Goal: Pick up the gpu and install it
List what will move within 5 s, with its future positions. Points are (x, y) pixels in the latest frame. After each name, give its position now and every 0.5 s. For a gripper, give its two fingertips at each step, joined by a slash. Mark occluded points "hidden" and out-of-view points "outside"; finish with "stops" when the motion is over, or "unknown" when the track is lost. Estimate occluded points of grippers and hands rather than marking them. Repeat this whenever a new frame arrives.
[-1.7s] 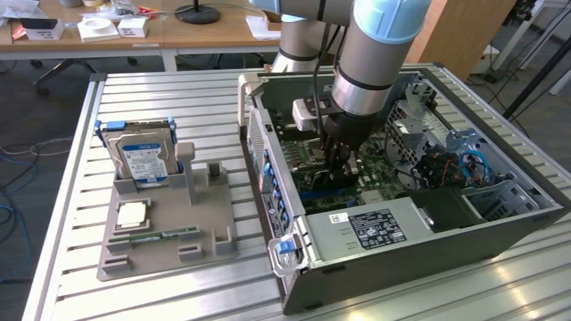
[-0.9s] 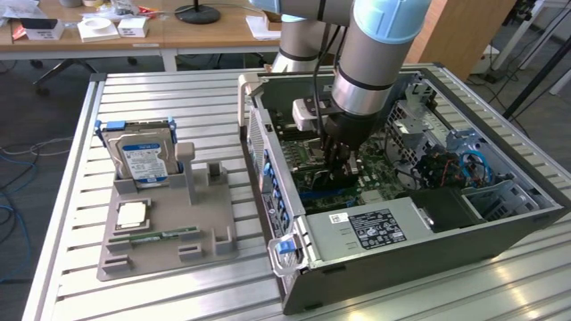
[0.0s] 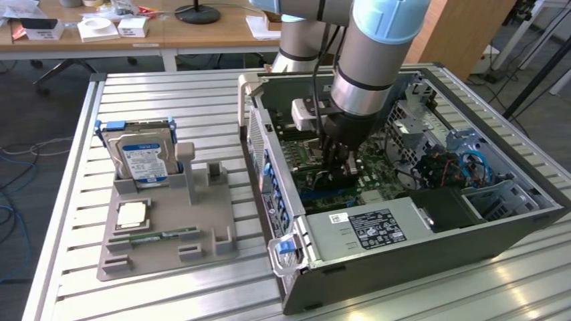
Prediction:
gripper: (325, 176)/(328, 183) (325, 174)/(329, 184) (325, 174)/(329, 184) (325, 173)/(329, 183) (327, 166)/(332, 177) (330, 159)/(334, 169) (333, 151)/(337, 161) (335, 145)/(339, 155) (336, 141)/(341, 151) stops

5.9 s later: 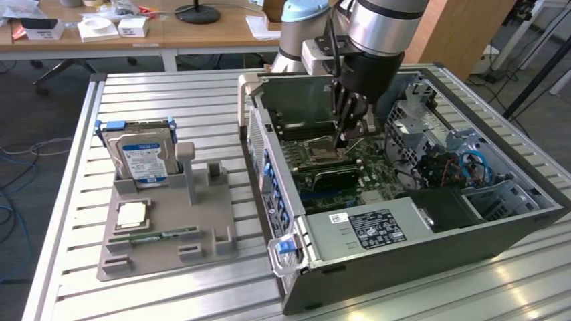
gripper: (338, 144)/(339, 147) (338, 145)/(338, 146) (338, 145)/(338, 146) (338, 147)/(338, 147) (337, 150)/(337, 150) (336, 153)/(336, 153) (335, 156)/(335, 156) stops

